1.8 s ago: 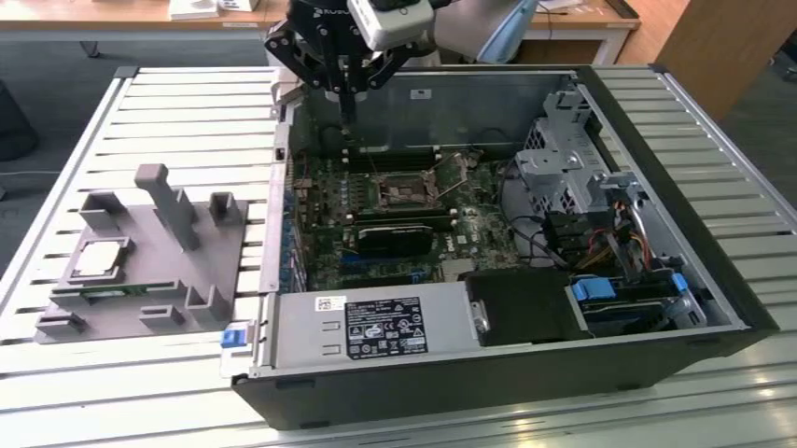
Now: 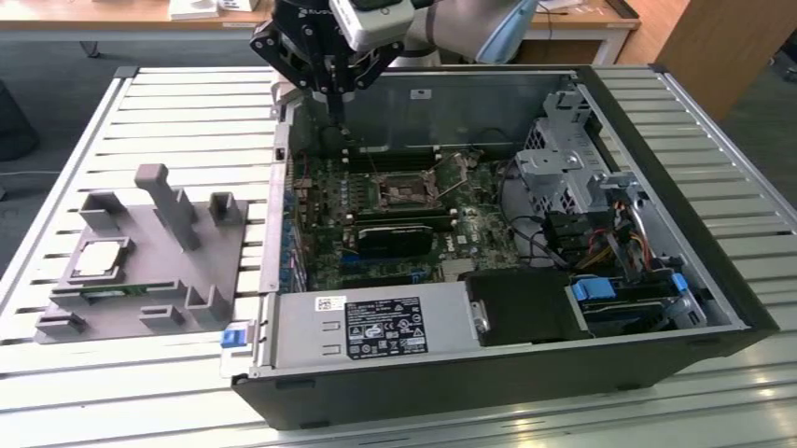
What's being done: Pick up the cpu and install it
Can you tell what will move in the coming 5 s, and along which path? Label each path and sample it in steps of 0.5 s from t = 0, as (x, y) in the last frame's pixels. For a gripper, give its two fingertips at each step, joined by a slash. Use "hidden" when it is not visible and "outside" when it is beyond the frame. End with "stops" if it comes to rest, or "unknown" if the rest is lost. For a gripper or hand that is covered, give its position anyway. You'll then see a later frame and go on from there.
gripper: (340, 132)/(339, 132) (337, 132)/(336, 132) (335, 132)/(334, 132) (333, 133)/(332, 133) (331, 133)/(330, 133) (329, 133)/(328, 133) (328, 133)/(327, 133) stops

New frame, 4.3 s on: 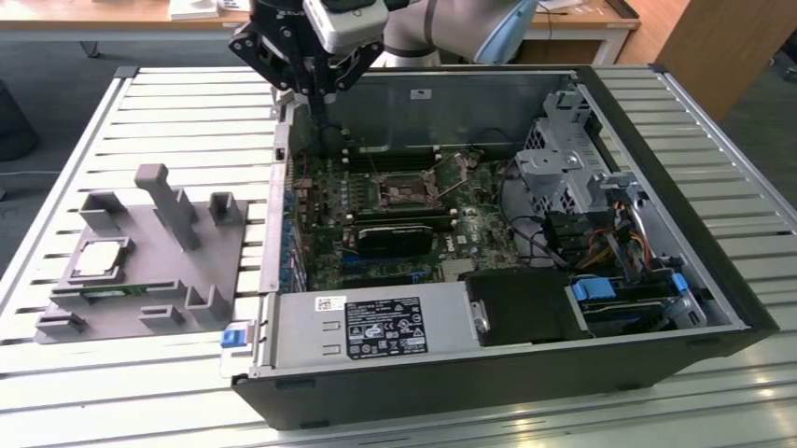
gripper: (324, 134)/(323, 134) (322, 134)/(321, 134) (321, 134)/(320, 134) (319, 134)/(318, 134) (318, 134)/(317, 134) (316, 135)/(315, 135) (314, 135)/(313, 135) (312, 135)/(311, 135) stops

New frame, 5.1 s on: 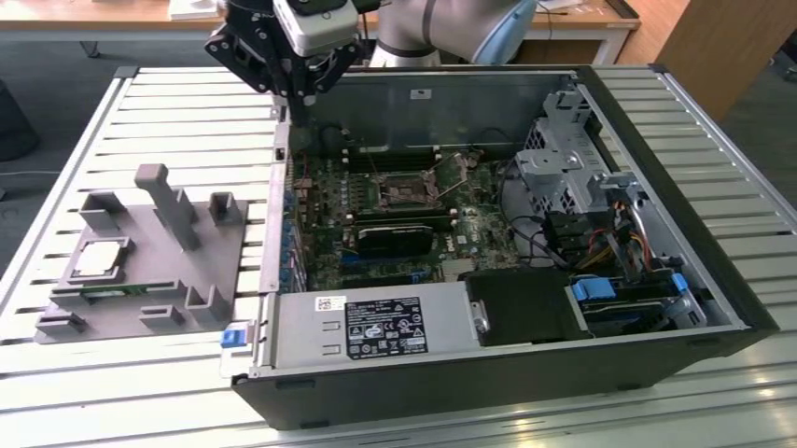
gripper: (305, 136)/(304, 136) (303, 136)/(302, 136) (301, 136)/(300, 136) (299, 136)/(298, 136) (297, 137)/(296, 137) (294, 137)/(293, 137) (291, 137)/(290, 137) (286, 137)/(285, 137) (279, 138)/(278, 138) (272, 138)/(271, 138) (266, 139)/(265, 139)

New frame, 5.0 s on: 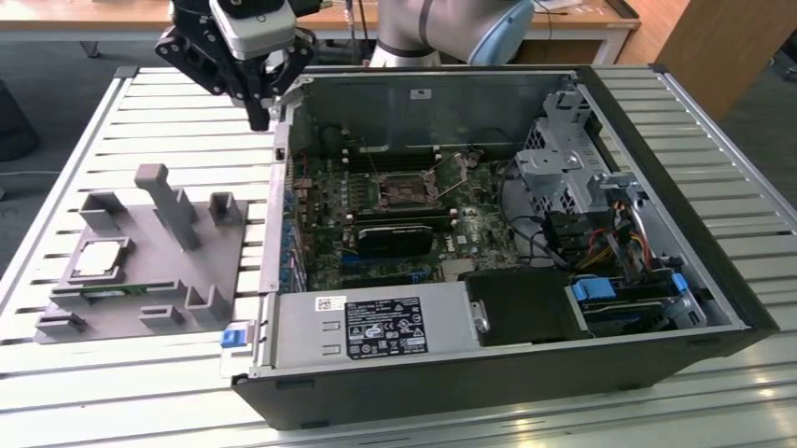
gripper: (266, 139)/(265, 139) (261, 139)/(260, 139) (254, 139)/(253, 139) (247, 140)/(246, 140) (243, 140)/(242, 140) (238, 140)/(237, 140) (234, 141)/(233, 141) (229, 141)/(228, 141) (226, 141)/(225, 141) (222, 142)/(221, 142) (218, 142)/(217, 142)

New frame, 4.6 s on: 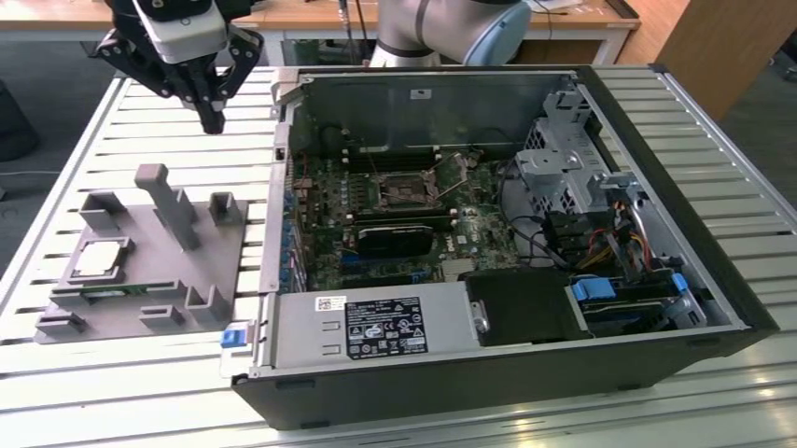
gripper: (222, 142)/(220, 142) (217, 142)/(216, 142) (211, 142)/(210, 142) (205, 143)/(204, 143) (199, 143)/(198, 143) (191, 144)/(190, 144) (183, 144)/(182, 144) (172, 145)/(171, 145) (159, 146)/(158, 146) (149, 146)/(148, 146) (139, 147)/(138, 147)

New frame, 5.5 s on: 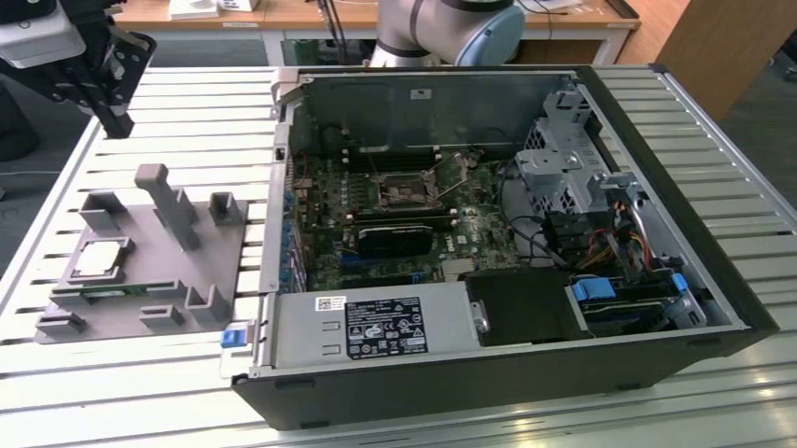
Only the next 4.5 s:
gripper: (130, 147)/(129, 147) (122, 148)/(121, 148) (113, 148)/(112, 148) (105, 148)/(104, 148) (97, 149)/(96, 149) (88, 149)/(86, 149) (73, 151)/(72, 151) (55, 152)/(54, 152) (39, 153)/(38, 153) (27, 154)/(26, 154)

